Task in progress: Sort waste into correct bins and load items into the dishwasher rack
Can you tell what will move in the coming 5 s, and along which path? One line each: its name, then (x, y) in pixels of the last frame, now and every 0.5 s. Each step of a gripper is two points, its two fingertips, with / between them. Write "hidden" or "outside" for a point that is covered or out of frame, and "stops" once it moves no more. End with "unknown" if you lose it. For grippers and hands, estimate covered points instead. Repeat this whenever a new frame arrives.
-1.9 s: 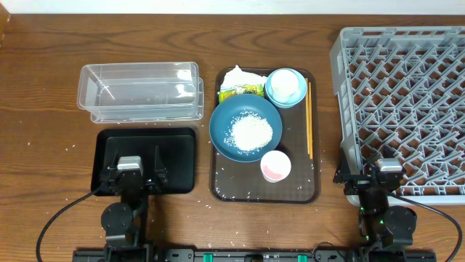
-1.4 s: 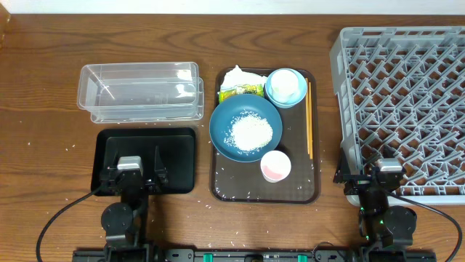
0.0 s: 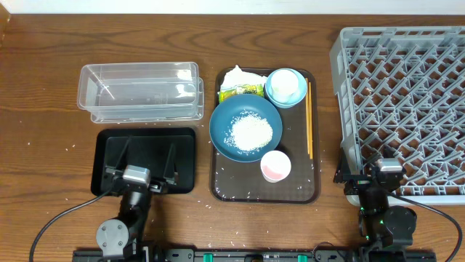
left gripper: (130, 137)/(173, 144) (145, 115)/(184, 128) (160, 94)/(195, 111) (188, 97)/(213, 108) (216, 99)/(234, 109) (243, 101)/(259, 117) (266, 104)/(281, 125) (272, 113)/(286, 132) (263, 111)/(275, 130) (194, 75)/(198, 95) (106, 78)/(118, 96)

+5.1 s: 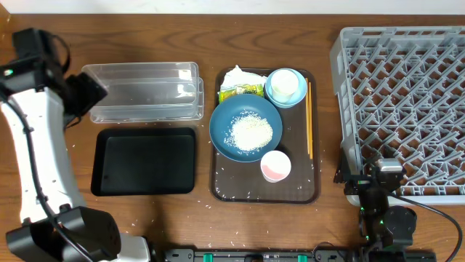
pink cup: (275, 166) (275, 166) (275, 166) (275, 166) (275, 166) (275, 166) (275, 166) (275, 166) (275, 165) hidden (362, 60)
left gripper: (89, 79)/(102, 96) (75, 81)/(89, 98) stops
right gripper: (342, 148)/(385, 148) (343, 145)/(388, 139) (350, 126)/(396, 112) (294, 129)/(295, 107) (273, 144)/(270, 123) (265, 159)/(271, 143) (262, 170)/(273, 157) (265, 171)/(274, 163) (266, 169)/(272, 164) (293, 132)/(297, 127) (365, 65)/(365, 60)

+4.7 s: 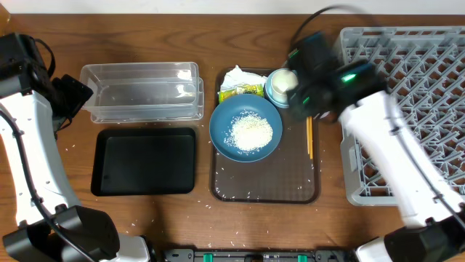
pink cup: hidden (393, 49) (440, 38) (436, 48) (437, 58) (439, 66) (438, 79) (439, 82) stops
right gripper: (311, 108)/(314, 103) (394, 54)/(395, 49) (438, 42)/(440, 37) (437, 53)/(439, 49) (444, 61)/(446, 57) (446, 74)/(450, 70) outside outside outside (435, 75)/(440, 68) outside

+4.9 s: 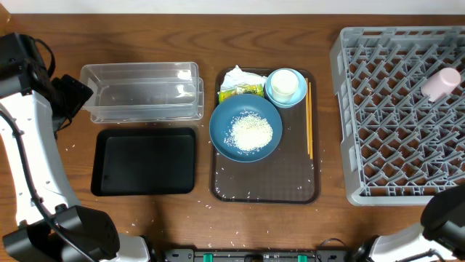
white cup: (284, 84) (284, 84) (284, 84) (284, 84) (284, 84) (284, 84) (363, 69) (427, 59) (432, 76) (436, 90) (439, 98)
right gripper: outside (323, 49)/(323, 35) (272, 81)/(280, 75) (272, 87)/(282, 82) (274, 87)/(280, 84) (274, 87)/(278, 84) (356, 67)/(359, 63) (424, 54)/(427, 50) (436, 72)/(438, 68) (446, 88)/(447, 84) (451, 97)/(453, 92)

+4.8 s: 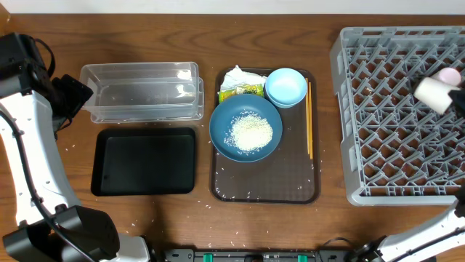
white cup: (437, 95) (440, 101) (440, 102) (436, 101) (441, 100) (446, 108) (445, 114) (445, 115) (445, 119) stops
right gripper: (448, 95)/(450, 91) (455, 99)/(457, 95) (457, 96)/(458, 92) (453, 92)/(454, 87) outside outside outside (440, 97)/(435, 87) (449, 106)/(446, 98) (443, 100)/(440, 92) (380, 77)/(377, 67)

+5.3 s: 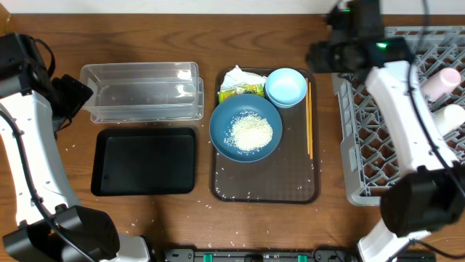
light blue bowl: (286, 87) (286, 87) (286, 87) (286, 87) (303, 66) (373, 41) (437, 45) (464, 45) hidden hidden hidden
right gripper: (312, 67)/(311, 55) (275, 68)/(285, 65) (260, 82)/(273, 79) (263, 87)/(270, 84) (283, 62)/(288, 59) (357, 33)/(361, 29) (410, 33)/(413, 28) outside outside outside outside

